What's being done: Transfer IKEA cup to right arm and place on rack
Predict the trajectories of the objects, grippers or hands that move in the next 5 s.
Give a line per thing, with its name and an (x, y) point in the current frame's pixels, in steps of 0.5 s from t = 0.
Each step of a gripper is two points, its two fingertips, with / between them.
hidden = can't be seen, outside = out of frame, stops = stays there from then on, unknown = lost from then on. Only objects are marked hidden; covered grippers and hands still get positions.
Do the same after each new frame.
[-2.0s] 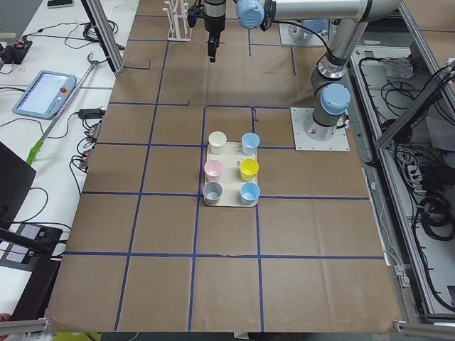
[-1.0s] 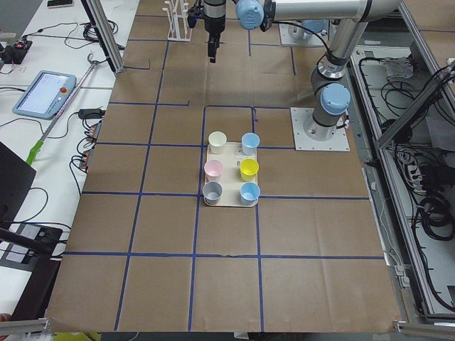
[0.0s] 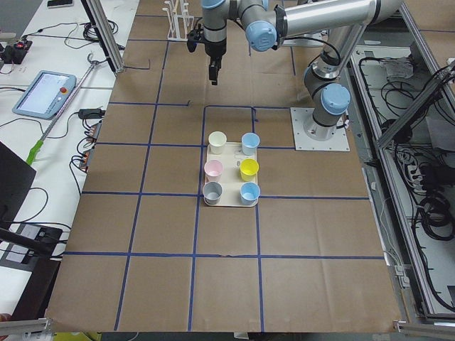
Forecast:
cream white cup: (218, 142) (218, 142) (218, 142) (218, 142) (218, 143) (218, 143) (216, 143) (215, 141) (205, 127) (191, 104) (182, 81)
robot's left gripper: (215, 86)/(219, 71) (217, 108)/(220, 92) (217, 118)/(219, 101) (220, 129)/(222, 113) (220, 136)/(221, 120) (219, 141)/(220, 125) (219, 139)/(219, 132) (217, 135)/(217, 135) (209, 121)/(209, 120) (193, 94)/(193, 94) (175, 68)/(175, 68)

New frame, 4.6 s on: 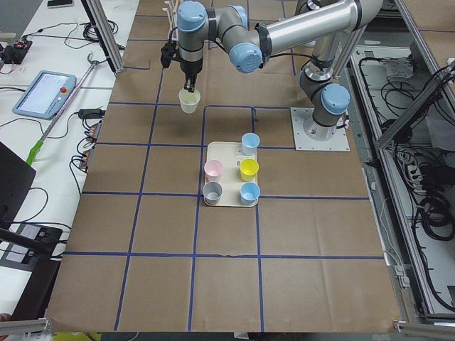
cream white cup: (189, 101) (181, 79) (172, 56) (166, 36) (175, 27) (184, 21) (191, 20) stops
robot's left gripper: (191, 91)/(192, 91) (174, 65)/(174, 65) (170, 48)/(170, 47) (176, 31)/(177, 31) (185, 21)/(185, 21) (193, 19)/(194, 19) (201, 18)/(202, 17) stops
robot's right gripper: outside outside outside (200, 1)/(210, 7) (202, 0)/(213, 13) (204, 1)/(214, 14) (201, 4)/(211, 17) (194, 8)/(205, 20) (191, 15)/(202, 27) stops

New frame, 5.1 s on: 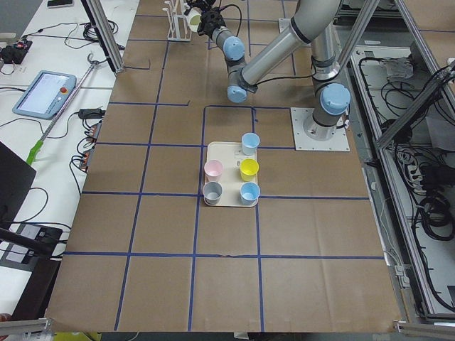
cream white cup: (194, 20) (194, 20) (194, 20) (194, 20) (195, 19) (189, 13) (184, 6) hidden hidden hidden hidden
robot's left gripper: (203, 18)/(203, 18) (203, 18)/(203, 18) (200, 18)/(202, 17) (195, 21)/(204, 15) (193, 26)/(208, 15) (189, 33)/(204, 20) (171, 47)/(181, 30) (169, 69)/(172, 52) (190, 72)/(192, 58) (206, 62)/(207, 48) (206, 63)/(208, 50)
robot's right gripper: (187, 16)/(199, 28) (188, 19)/(197, 28) (188, 18)/(197, 27) (188, 18)/(196, 26) (188, 17)/(196, 26) (183, 12)/(191, 21) (178, 2)/(184, 8) outside outside outside outside

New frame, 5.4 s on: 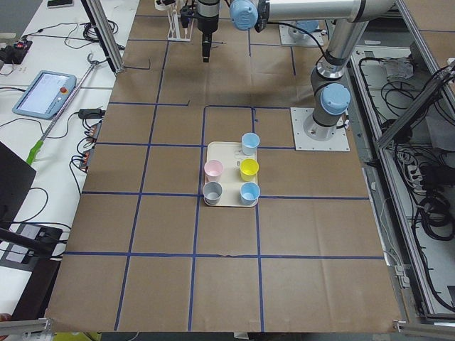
cream white cup: (163, 2) (164, 4) (166, 9) (168, 16) stops
robot's left gripper: (206, 62)/(208, 48) (207, 64)/(208, 50) (207, 63)/(208, 48) (208, 62)/(209, 48) (210, 62)/(211, 48) (211, 62)/(212, 47) (211, 61)/(212, 47) (211, 61)/(212, 47) (214, 66)/(215, 52) (228, 99)/(228, 83) (242, 119)/(240, 102)
robot's right gripper: (159, 2)/outside (159, 5)/outside (160, 6)/outside (160, 1)/outside outside outside outside outside outside/(190, 3) outside/(192, 7) outside/(193, 8)

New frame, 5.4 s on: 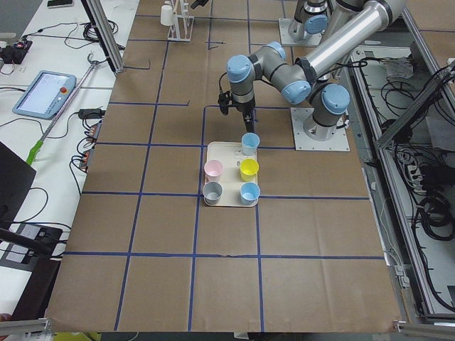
light blue cup: (250, 143) (250, 144) (250, 144) (247, 145) (242, 145) (216, 115) (190, 86) (164, 56) (171, 41) (182, 27) (189, 23)
robot's left gripper: (251, 131)/(248, 114) (254, 140)/(252, 124) (255, 144)/(252, 128) (255, 141)/(254, 137) (244, 136)/(243, 135) (216, 107)/(216, 107) (185, 74)/(185, 73) (171, 50)/(171, 49) (178, 39)/(178, 38) (193, 26)/(193, 26) (199, 23)/(199, 22)
robot's right gripper: outside/(193, 8) outside/(193, 9) outside/(192, 9) outside/(192, 8) outside/(192, 9) outside/(192, 9) outside/(192, 8) outside/(192, 8) outside/(196, 9) outside/(203, 12) outside/(204, 14)

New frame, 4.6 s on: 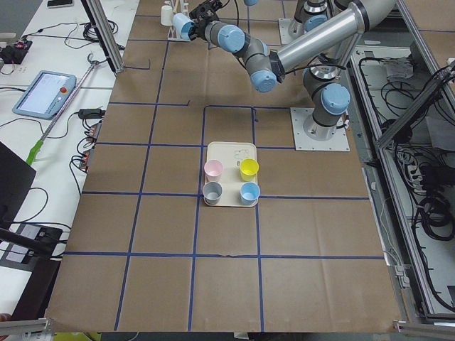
light blue cup: (183, 26) (190, 23) (192, 21) stops
robot's left gripper: (194, 25)/(194, 25) (199, 23)/(200, 22) (202, 22)/(202, 22) stops
robot's right gripper: outside/(203, 12) outside/(204, 14) outside/(205, 15) (198, 4)/(205, 21) (194, 2)/(201, 20) (192, 5)/(200, 23) (191, 7)/(199, 25) (190, 9)/(198, 26) (189, 9)/(197, 26) (189, 12)/(195, 25) (189, 13)/(195, 26)

